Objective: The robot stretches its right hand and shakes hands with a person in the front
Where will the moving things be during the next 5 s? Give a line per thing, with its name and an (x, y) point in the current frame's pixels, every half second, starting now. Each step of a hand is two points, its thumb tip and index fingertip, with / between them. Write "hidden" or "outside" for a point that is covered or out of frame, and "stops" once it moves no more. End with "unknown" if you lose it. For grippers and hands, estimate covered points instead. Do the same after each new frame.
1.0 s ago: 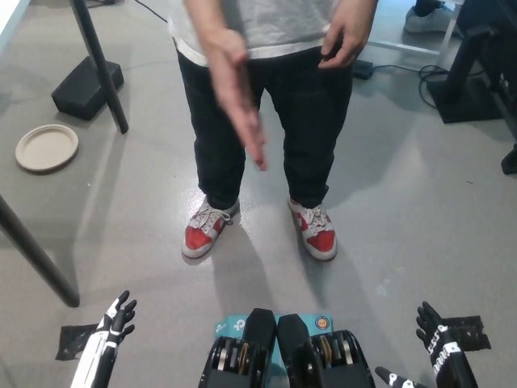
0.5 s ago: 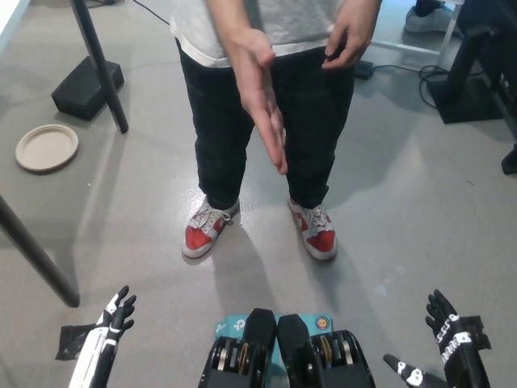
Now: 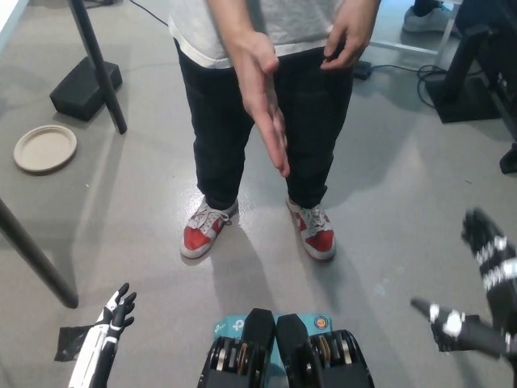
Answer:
left robot hand: (116, 293)/(127, 284) (118, 289)/(128, 280) (116, 273)/(127, 264) (116, 269)/(127, 260) (116, 267)/(127, 258) (116, 265)/(127, 256) stops
right robot hand: (412, 302)/(475, 209) (377, 184)/(436, 76) (309, 124)/(337, 20) (267, 134)/(315, 66) (259, 123)/(309, 67) (255, 103)/(292, 60) (272, 40)/(312, 14) (303, 9)/(351, 1) (291, 83)/(318, 54) (278, 18)/(322, 7) (292, 8)/(345, 0)
human hand (person's right) on the left: (271, 65)/(286, 175) (279, 71)/(298, 176) (301, 68)/(322, 174) (330, 61)/(343, 157) (357, 66)/(340, 138) (332, 65)/(321, 126) (350, 17)/(335, 87) outside (347, 55)/(348, 112) outside outside
human hand (person's left) on the right: (326, 54)/(322, 67) (329, 53)/(324, 66) (332, 51)/(327, 65) (331, 50)/(328, 64) (331, 48)/(328, 62) (327, 48)/(324, 62) (329, 47)/(325, 62) (331, 48)/(325, 61) (340, 45)/(337, 61) (332, 52)/(327, 65) (334, 52)/(328, 65)

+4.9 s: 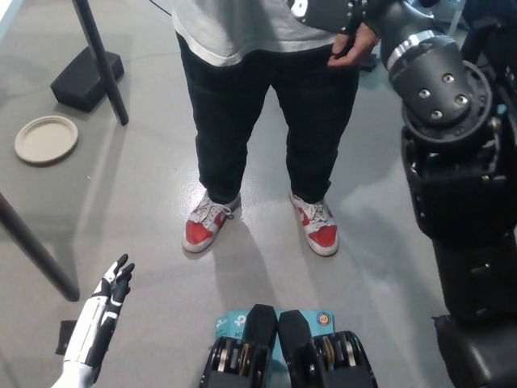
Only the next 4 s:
left robot hand: (115, 264)/(126, 255) (115, 254)/(126, 246) (115, 248)/(126, 240) (116, 250)/(127, 241) (116, 258)/(127, 250) (119, 264)/(129, 255) (118, 281)/(128, 273) (117, 283)/(128, 275) (116, 287)/(127, 279)
right robot hand: (293, 2)/(351, 0) (285, 33)/(319, 0) (284, 92)/(305, 55) (293, 110)/(322, 55) (360, 194)/(399, 107) (420, 310)/(467, 238) (397, 348)/(439, 286) (397, 343)/(439, 276) (396, 342)/(438, 273)
human hand (person's right) on the left: outside (370, 0)/(355, 67) (337, 45)/(343, 101) (343, 37)/(335, 112) (314, 23)/(316, 124) (202, 51)/(191, 91) outside outside outside
human hand (person's left) on the right: (335, 51)/(329, 64) (329, 55)/(323, 69) (335, 49)/(336, 64) (332, 49)/(331, 62) (326, 50)/(321, 63) (306, 57)/(303, 70) (299, 45)/(299, 57) (278, 29)/(284, 42) (264, 33)/(273, 47)

